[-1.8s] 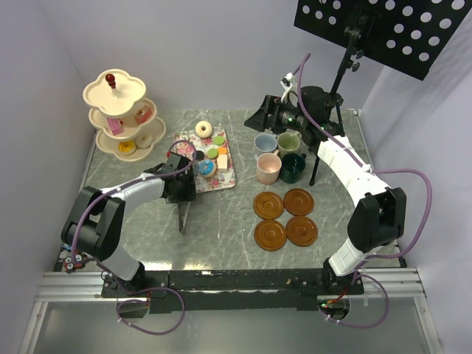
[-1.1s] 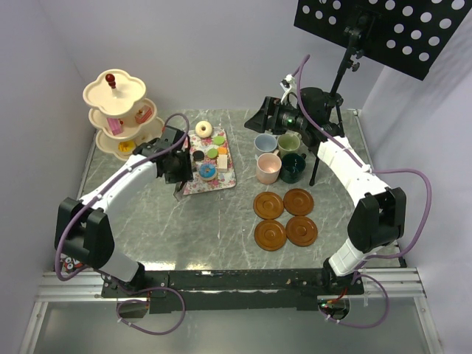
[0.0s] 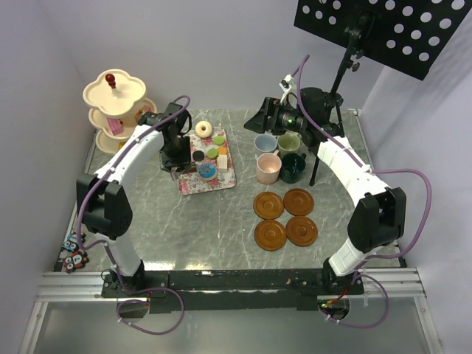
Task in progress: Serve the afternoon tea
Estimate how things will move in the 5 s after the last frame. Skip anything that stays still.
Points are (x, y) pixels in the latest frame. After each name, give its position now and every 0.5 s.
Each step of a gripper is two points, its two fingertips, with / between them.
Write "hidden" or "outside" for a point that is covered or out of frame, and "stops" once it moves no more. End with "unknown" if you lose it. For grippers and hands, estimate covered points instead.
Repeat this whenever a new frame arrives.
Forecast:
metal tongs: (179, 164) (180, 163) (180, 164) (180, 164) (180, 167) (181, 169) (168, 154) (147, 145) (132, 139) stops
robot's left gripper: (174, 173)/(188, 172) (174, 171)/(189, 170) (174, 173)/(190, 171) (174, 174)/(190, 173) (175, 176)/(191, 176) (176, 177)/(189, 176) (171, 159)/(184, 157) (133, 148)/(146, 143) (126, 143)/(139, 138) (127, 140)/(142, 134) (127, 139)/(142, 134)

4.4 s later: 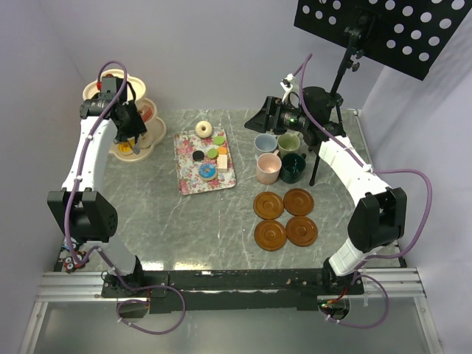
metal tongs: (135, 137) (134, 140) (134, 144) (156, 151) (179, 153) (190, 155) (191, 159) (192, 160) (185, 150) (153, 127) (138, 115)
robot's left gripper: (127, 140)/(142, 134) (127, 139)/(142, 133) (124, 145)/(138, 139) (155, 153)/(170, 149) (178, 162)/(192, 159) (185, 163)/(199, 161) (187, 166)/(201, 166) (188, 167)/(199, 166) (182, 157)/(192, 157) (151, 125)/(162, 122) (136, 111)/(148, 107)

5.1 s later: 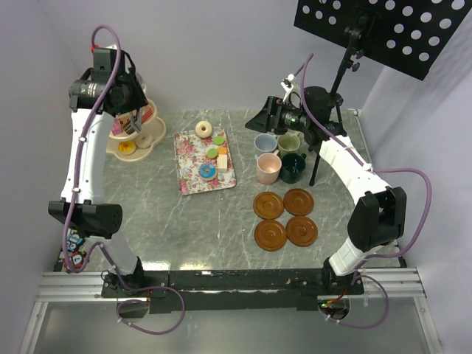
metal tongs: (136, 113) (136, 112) (150, 116) (175, 125) (189, 131) (194, 135) (197, 138) (199, 144) (195, 134) (144, 125) (131, 138)
robot's left gripper: (134, 107)/(145, 103) (130, 108)/(142, 103) (131, 108)/(144, 103) (171, 114)/(184, 112) (187, 136)/(199, 134) (190, 141)/(203, 140) (191, 141)/(206, 141) (195, 145)/(206, 145) (190, 136)/(201, 136) (141, 119)/(153, 116) (130, 136)/(142, 131)
robot's right gripper: (246, 125)/(259, 126) (246, 125)/(259, 126) (246, 125)/(258, 126) (248, 123)/(262, 124) (251, 120)/(265, 121) (254, 119)/(268, 120) (254, 122)/(268, 123) (255, 122)/(268, 123) stops

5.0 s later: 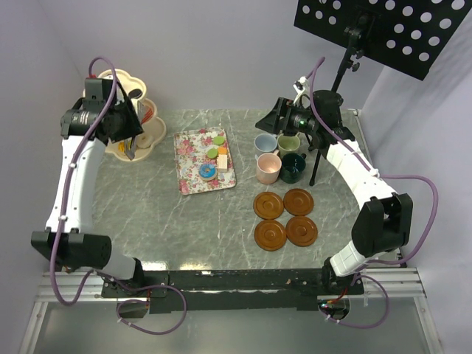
metal tongs: (131, 137) (123, 148) (116, 159) (108, 162) (103, 152) (104, 151) (104, 151) (104, 153) (105, 163) (115, 177) (176, 178)
robot's left gripper: (130, 135)/(142, 130) (151, 168)/(162, 165) (121, 176)/(132, 170) (103, 164)/(113, 158) (103, 156)/(113, 151) (105, 156)/(116, 149) (103, 156)/(117, 148) (104, 157)/(116, 151) (101, 164)/(112, 157) (117, 181)/(127, 175) (175, 178)/(184, 176)

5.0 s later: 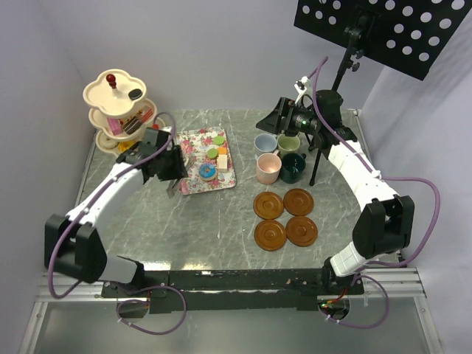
metal tongs: (178, 178) (194, 179) (195, 181) (196, 183) (196, 182) (193, 174) (191, 166) (165, 142) (156, 133) stops
blue frosted donut: (207, 171) (207, 171) (207, 171) (207, 171) (207, 171) (202, 164) (197, 156) hidden hidden hidden hidden
robot's left gripper: (178, 177)/(187, 175) (192, 177)/(204, 178) (192, 181)/(205, 182) (190, 182)/(204, 183) (190, 182)/(204, 183) (191, 183)/(205, 185) (190, 170)/(200, 171) (161, 142)/(170, 141) (154, 137)/(162, 136) (151, 135)/(163, 133) (150, 135)/(164, 133)

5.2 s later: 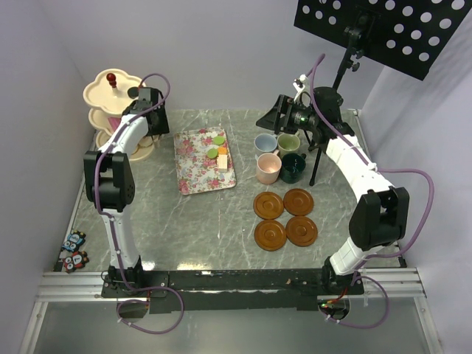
metal tongs: (156, 132) (157, 137) (173, 152) (199, 172) (204, 178) (207, 181) (208, 180) (204, 175) (175, 170) (145, 165) (128, 161)
white cake slice: (223, 163) (223, 163) (223, 163) (223, 163) (223, 163) (223, 163) (222, 162) (216, 155) (183, 146) (149, 137) (130, 131)
robot's left gripper: (151, 135)/(163, 133) (155, 138)/(166, 136) (171, 145)/(182, 144) (196, 173)/(207, 173) (202, 177)/(214, 177) (203, 184)/(216, 184) (206, 181)/(216, 182) (204, 175)/(212, 176) (177, 158)/(184, 156) (148, 158)/(155, 155) (117, 166)/(125, 162)

